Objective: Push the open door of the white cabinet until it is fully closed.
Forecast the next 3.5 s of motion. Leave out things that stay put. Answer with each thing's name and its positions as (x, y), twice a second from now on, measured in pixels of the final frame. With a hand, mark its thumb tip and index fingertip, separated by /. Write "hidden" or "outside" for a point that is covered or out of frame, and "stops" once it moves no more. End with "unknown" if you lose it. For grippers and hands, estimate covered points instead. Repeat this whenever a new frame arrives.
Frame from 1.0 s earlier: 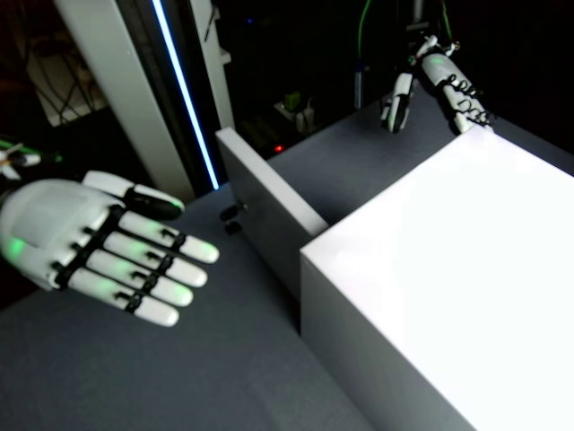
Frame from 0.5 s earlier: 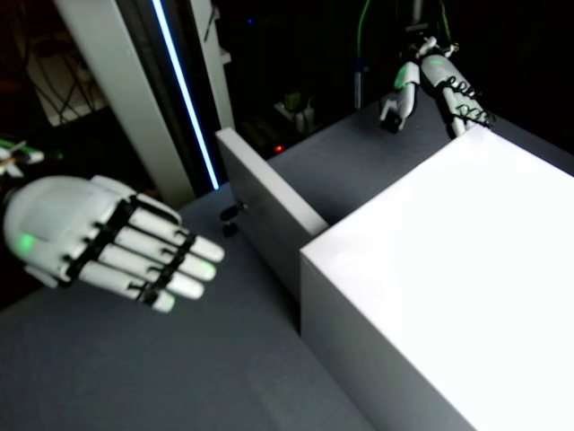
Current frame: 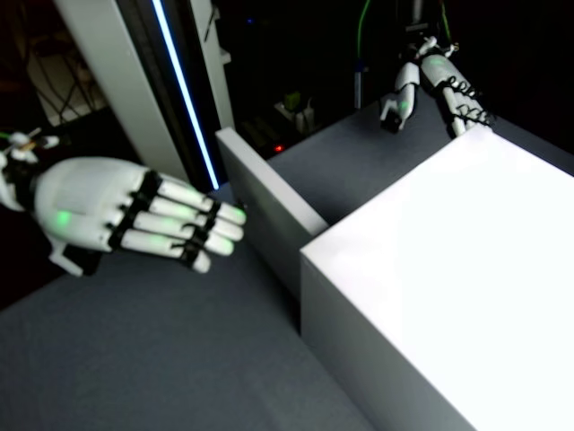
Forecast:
white cabinet door: (272, 218) (284, 213) (318, 202) (339, 201) (356, 206) (381, 215) hidden hidden
left robot hand: (192, 206)/(244, 217) (218, 197)/(265, 201) (251, 186)/(292, 177) (282, 182)/(319, 169) (309, 183)/(342, 169) (335, 184)/(368, 171) (335, 179)/(382, 181) (306, 160)/(359, 150)
right robot hand: (396, 130)/(461, 136) (396, 130)/(464, 136) (399, 129)/(471, 132) (399, 129)/(472, 131) stops

